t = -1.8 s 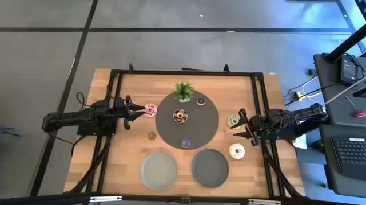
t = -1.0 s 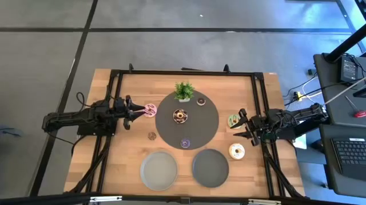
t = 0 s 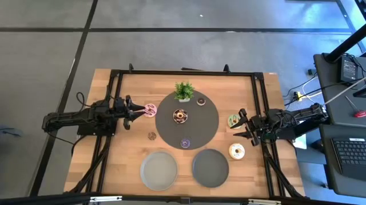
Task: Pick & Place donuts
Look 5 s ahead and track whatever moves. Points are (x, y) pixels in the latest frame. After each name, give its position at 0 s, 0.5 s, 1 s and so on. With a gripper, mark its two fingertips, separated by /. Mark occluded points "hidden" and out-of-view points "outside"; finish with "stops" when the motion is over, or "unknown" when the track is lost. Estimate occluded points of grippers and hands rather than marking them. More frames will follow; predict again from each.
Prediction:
green striped donut: (234, 121) (234, 121) (234, 121) (234, 121) (234, 121) (234, 121) (234, 121) (234, 121) (234, 121) (234, 121) (228, 126)
robot's right gripper: (233, 135)/(230, 128) (233, 135)/(230, 128) (233, 134)/(230, 128) (233, 134)/(230, 128) (233, 136)/(230, 127) (229, 123)/(228, 115) (227, 111)/(230, 106) (234, 117)/(239, 113) (236, 121)/(241, 117) (237, 120)/(240, 119) (231, 120)/(231, 120)

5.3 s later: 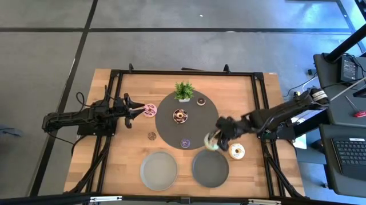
green striped donut: (212, 142) (208, 158) (210, 157) stops
white sprinkled donut: (237, 151) (237, 151) (237, 151) (237, 151) (237, 151) (237, 151) (237, 150) (231, 157) (224, 166) (219, 172) (219, 172)
robot's right gripper: (214, 138)/(215, 138) (211, 154)/(211, 153) (213, 153)/(213, 152) (212, 154)/(213, 151) (229, 150)/(233, 146) (242, 151)/(246, 148) (241, 151)/(245, 149) (244, 151)/(245, 150) (229, 163)/(229, 163) (225, 171)/(225, 170) (226, 171)/(228, 167)

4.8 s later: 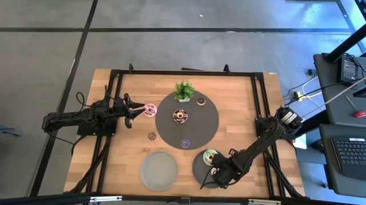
small brown donut: (152, 136) (152, 136) (152, 136) (152, 136) (152, 136) (152, 136) (154, 138) (156, 147) (158, 161) stops
robot's left gripper: (145, 105)/(145, 110) (145, 106)/(145, 109) (144, 104)/(145, 108) (152, 121)/(152, 125) (155, 132)/(155, 136) (153, 132)/(153, 136) (152, 135)/(152, 135) (158, 153)/(158, 153) (158, 160)/(158, 161) (158, 159)/(158, 162) (175, 143)/(175, 148)
robot's right gripper: (224, 171)/(225, 169) (229, 165)/(231, 160) (230, 143)/(232, 140) (228, 135)/(230, 132) stops

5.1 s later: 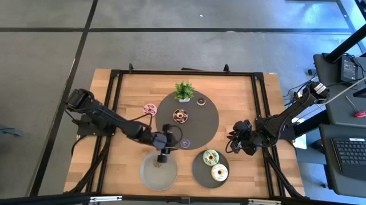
small purple donut: (185, 143) (185, 143) (185, 143) (185, 143) (171, 161) (158, 175) (157, 174) (156, 173) stops
robot's left gripper: (179, 144)/(178, 149) (186, 145)/(186, 150) (185, 144)/(184, 148) (184, 146)/(184, 146) (171, 162)/(171, 162) (156, 179)/(156, 179) (157, 177)/(157, 177) (156, 176)/(156, 176) (156, 175)/(155, 177) (155, 173)/(153, 178) (158, 149)/(158, 154)
robot's right gripper: (227, 137)/(229, 134) (227, 137)/(229, 134) (227, 136)/(229, 133) (227, 136)/(229, 133) (227, 136)/(229, 133) (226, 137)/(228, 134) (226, 137)/(227, 134) (226, 137)/(227, 134) (226, 137)/(227, 134) (226, 137)/(227, 134) (216, 127)/(217, 123)

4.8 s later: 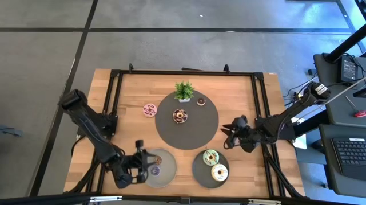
large chocolate striped donut: (180, 116) (180, 116) (180, 116) (180, 116) (180, 116) (180, 116) (180, 115) (181, 115) (180, 113) (191, 139) (197, 154)
robot's left gripper: (157, 156)/(157, 161) (160, 140)/(161, 145) (165, 121)/(167, 125) (167, 115)/(169, 119) (167, 116)/(169, 120) (167, 116)/(169, 120) (164, 121)/(166, 125) (163, 122)/(165, 127) (163, 122)/(165, 127) (163, 127)/(165, 131) (165, 127)/(167, 131)
robot's right gripper: (221, 129)/(223, 126) (213, 120)/(214, 117) (212, 110)/(214, 107) (208, 114)/(210, 110) (198, 124)/(199, 118) (185, 128)/(186, 120) (180, 122)/(180, 115) (182, 120)/(183, 116) (182, 116)/(182, 115) (193, 138)/(193, 138) (204, 179)/(204, 178)

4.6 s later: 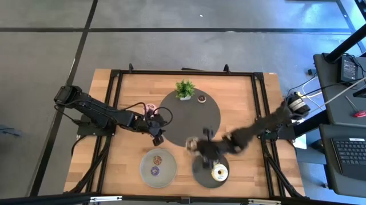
large chocolate striped donut: (194, 146) (197, 156) (201, 166) (203, 172) stops
robot's right gripper: (195, 151)/(195, 150) (203, 179)/(203, 178) (204, 177)/(204, 177) (204, 177)/(204, 176) (204, 179)/(204, 175) (212, 174)/(212, 167) (220, 156)/(222, 149) (214, 124)/(217, 119) (202, 100)/(205, 97) stops

